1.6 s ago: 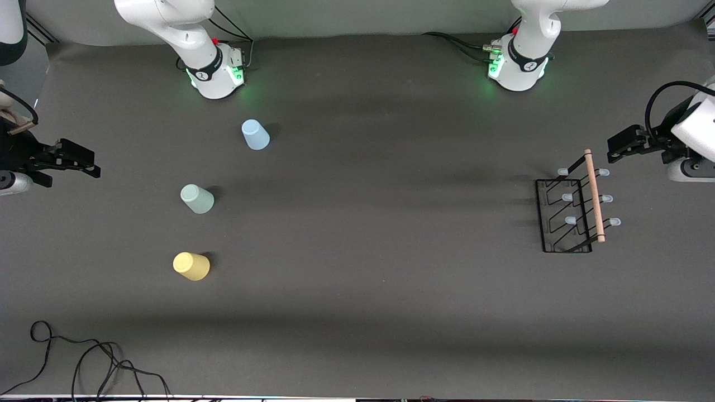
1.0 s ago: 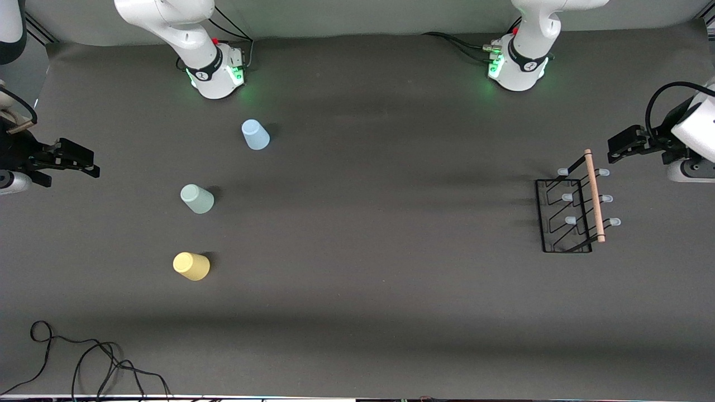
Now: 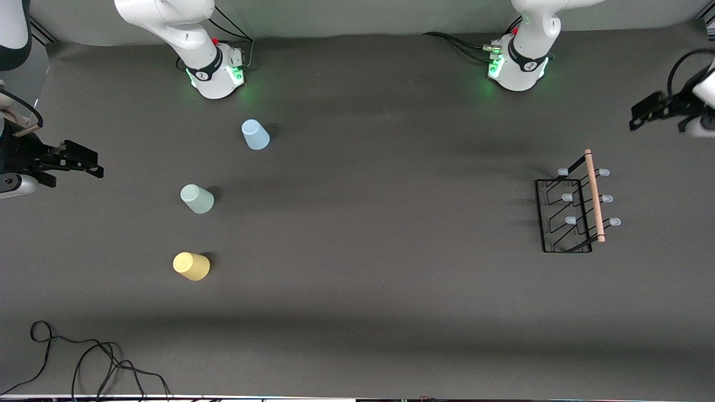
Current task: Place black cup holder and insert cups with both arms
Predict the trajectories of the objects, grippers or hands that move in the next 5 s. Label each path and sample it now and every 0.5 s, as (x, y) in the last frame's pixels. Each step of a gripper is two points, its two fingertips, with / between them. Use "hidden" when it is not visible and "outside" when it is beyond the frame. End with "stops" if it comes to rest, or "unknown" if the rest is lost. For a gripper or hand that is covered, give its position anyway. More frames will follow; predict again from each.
black wire cup holder with wooden handle: (575, 207) (575, 207) (575, 207) (581, 206) (596, 207) (556, 210) (451, 206) (374, 204) (354, 204) (346, 202) (343, 201)
robot's left gripper: (633, 127)/(678, 129) (593, 181)/(630, 183) (577, 188)/(607, 191) (589, 189)/(595, 190) (620, 187)/(627, 187) (566, 191)/(573, 191) (439, 190)/(445, 190) (360, 176)/(366, 176) (345, 187)/(351, 186) (339, 185)/(345, 185) (335, 184)/(342, 184)
robot's right gripper: (57, 182)/(101, 174) (57, 182)/(101, 175) (59, 182)/(102, 175) (61, 183)/(104, 175) (67, 183)/(110, 175) (66, 184)/(109, 176) (66, 184)/(109, 176) (68, 184)/(111, 176) (93, 187)/(131, 179) (131, 199)/(164, 194) (160, 205)/(188, 201)

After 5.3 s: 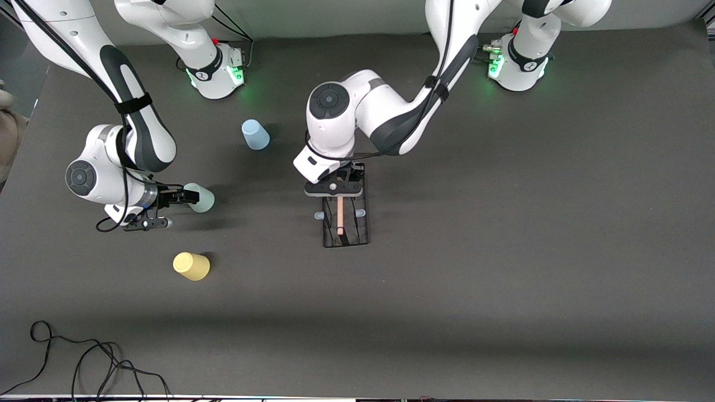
pale green cup: (198, 198) (198, 197) (200, 198) (230, 197) (261, 197) (302, 187) (314, 174) stops
robot's left gripper: (327, 185)/(345, 185) (370, 167)/(412, 166) (511, 168)/(554, 169) (580, 166)/(623, 167) (602, 165)/(649, 164) (604, 164)/(652, 165) stops
robot's right gripper: (168, 204)/(195, 201) (170, 199)/(196, 197) (179, 194)/(202, 191) (173, 199)/(192, 196) (216, 202)/(238, 200) (294, 177)/(315, 178) (300, 166)/(322, 167) (301, 159)/(325, 159) (263, 175)/(295, 175) (171, 220)/(202, 215) (160, 248)/(191, 241)

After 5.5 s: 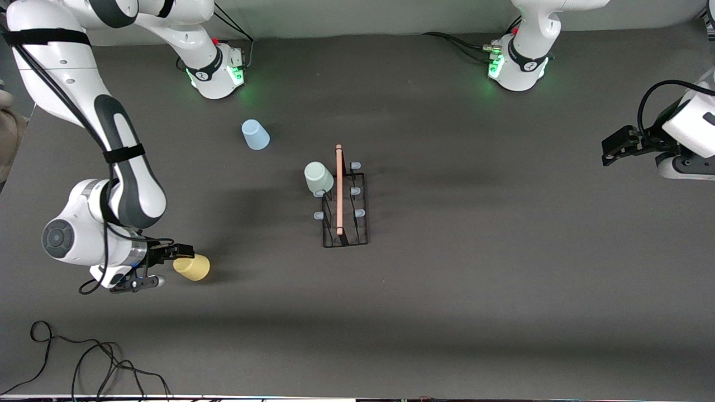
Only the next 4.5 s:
yellow cup: (191, 266) (191, 267) (204, 269) (262, 250) (306, 224) (316, 219) stops
robot's right gripper: (163, 260)/(191, 255) (176, 262)/(198, 258) (185, 268)/(205, 263) (251, 243)/(274, 240) (299, 214)/(322, 214) (302, 212)/(324, 212) (288, 218)/(320, 218) (188, 216)/(222, 213) (100, 190)/(136, 188) (33, 166)/(76, 169)

